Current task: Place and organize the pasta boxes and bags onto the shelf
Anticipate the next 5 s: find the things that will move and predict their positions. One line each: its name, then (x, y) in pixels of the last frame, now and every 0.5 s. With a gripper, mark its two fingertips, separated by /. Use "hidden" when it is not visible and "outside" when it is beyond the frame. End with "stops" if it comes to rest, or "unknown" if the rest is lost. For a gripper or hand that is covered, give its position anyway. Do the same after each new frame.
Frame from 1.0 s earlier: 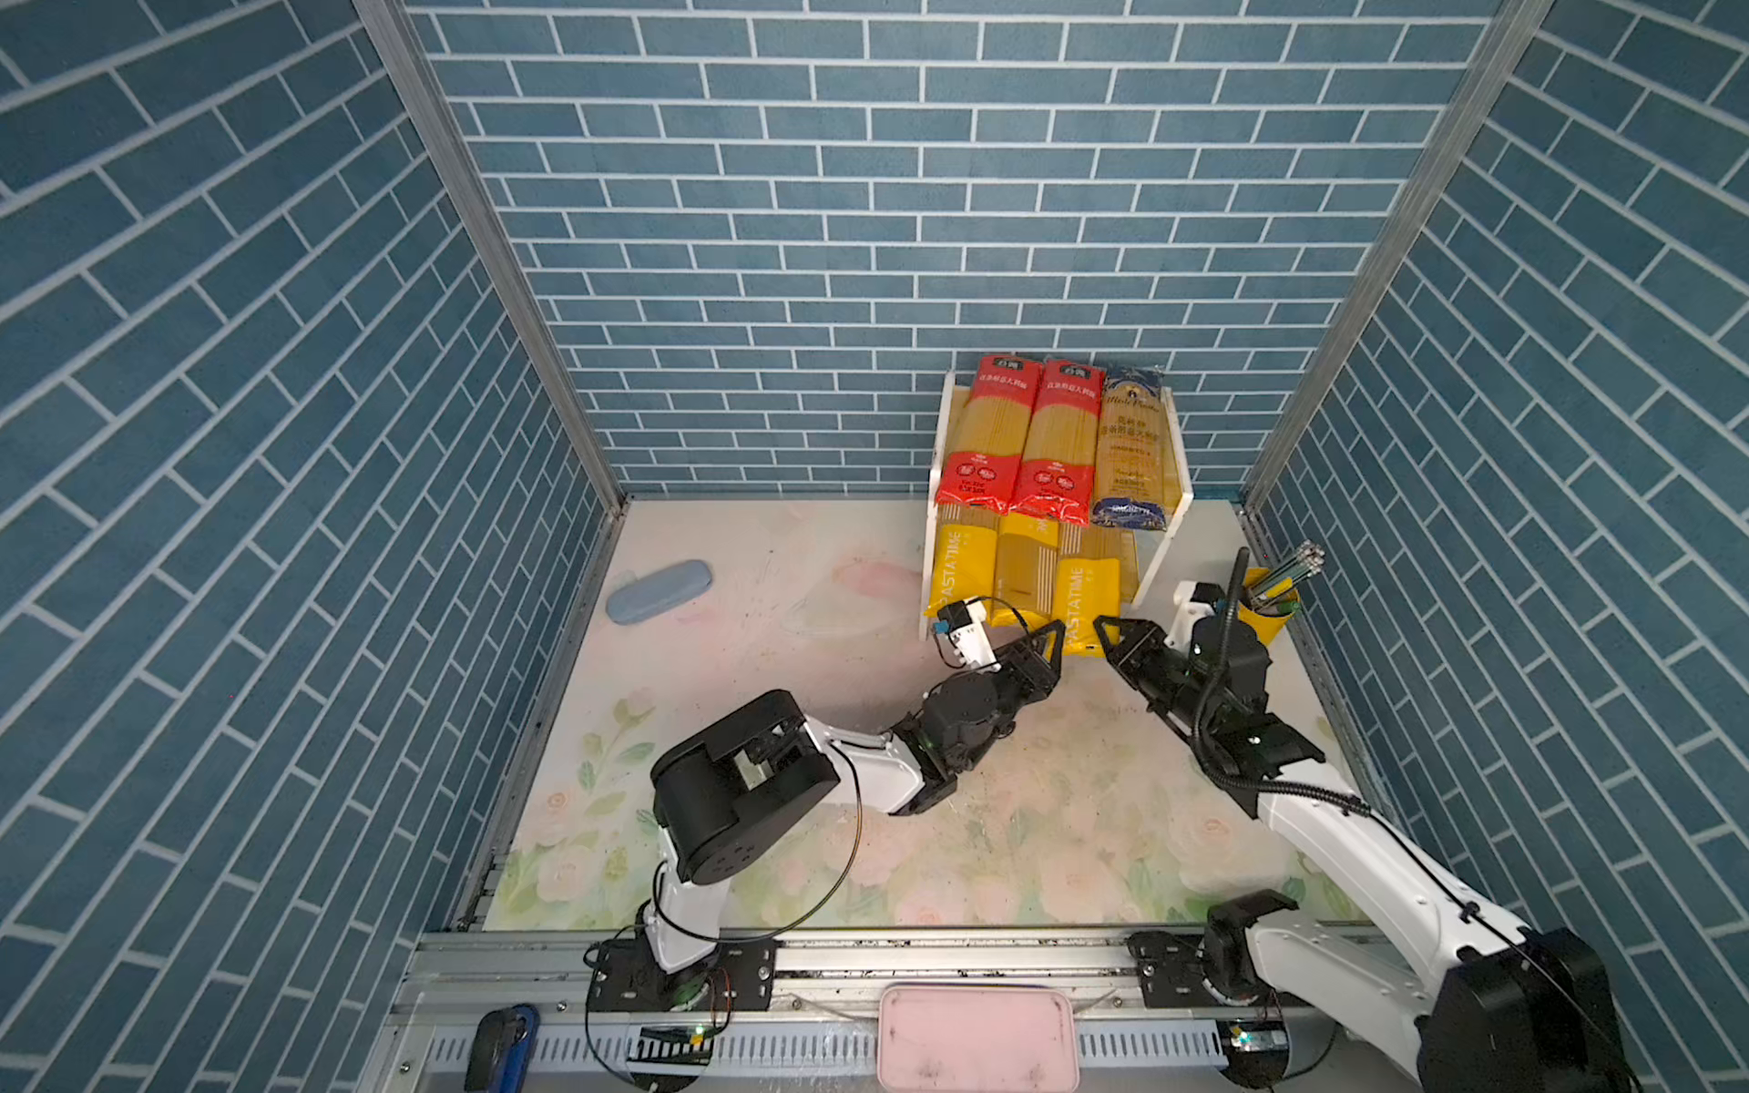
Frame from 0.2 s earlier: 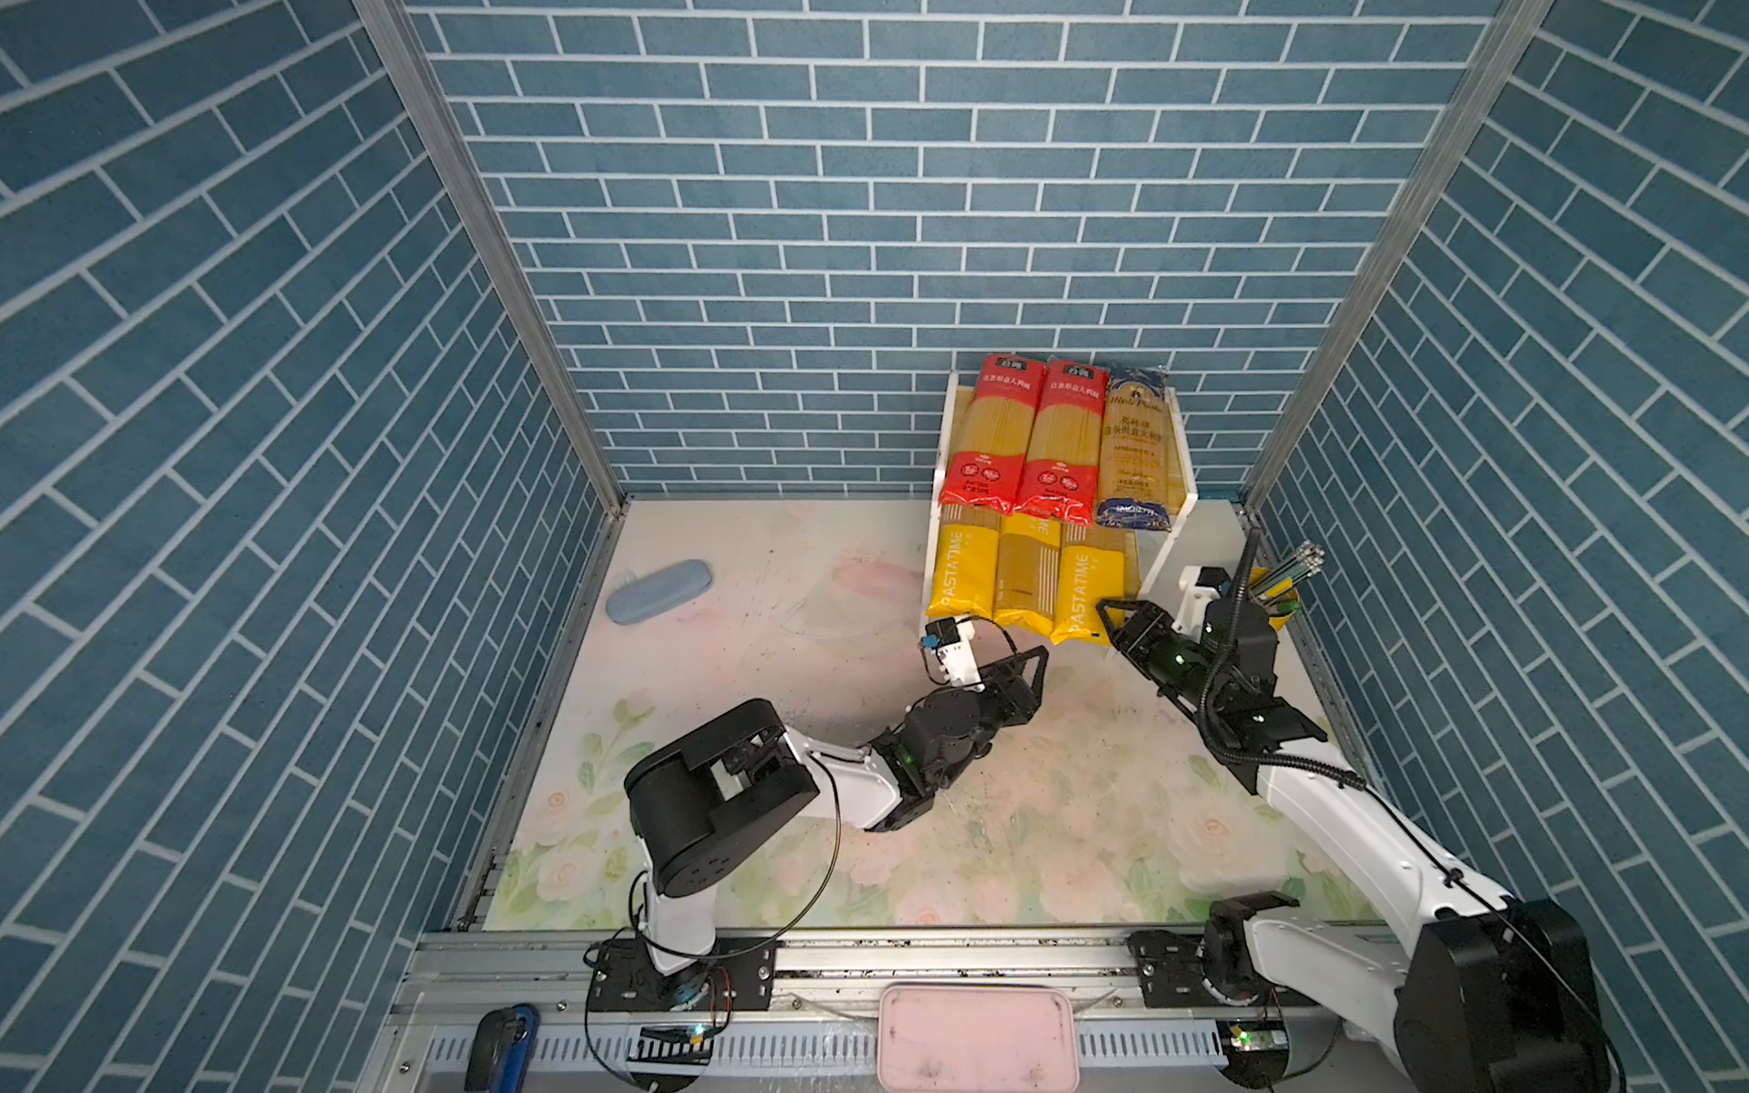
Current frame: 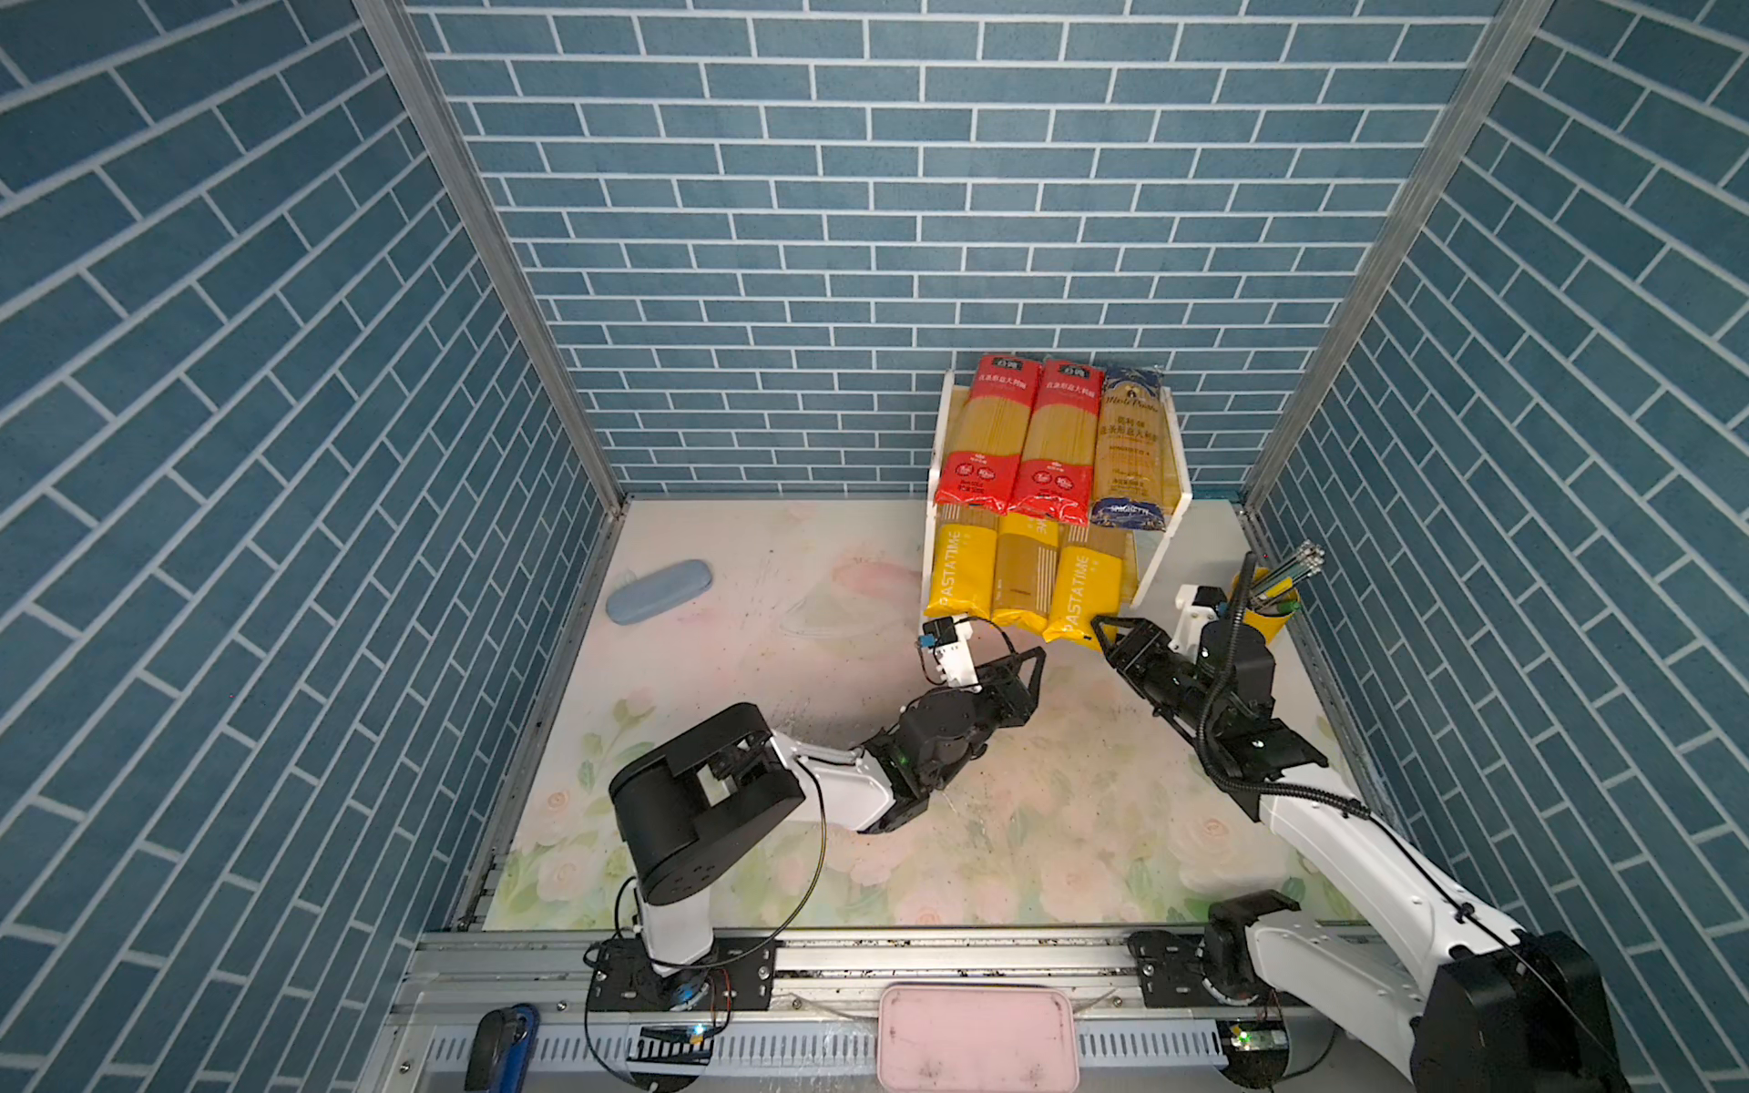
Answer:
robot's left gripper: (1020, 656)/(1042, 652) (1019, 659)/(1042, 656) (1007, 664)/(1031, 662) (993, 669)/(1019, 668) (947, 661)/(982, 667) (770, 644)/(850, 647) (647, 678)/(717, 661) (658, 659)/(726, 646) (659, 645)/(730, 636) stops
robot's right gripper: (1094, 621)/(1108, 637) (1076, 633)/(1088, 650) (1084, 642)/(1090, 649) (1113, 645)/(1118, 652) (1108, 644)/(1114, 650) (1173, 647)/(1201, 660) (1225, 655)/(1262, 666) (1205, 657)/(1240, 666) (1197, 655)/(1240, 664) (1179, 650)/(1247, 665) (1179, 645)/(1247, 659)

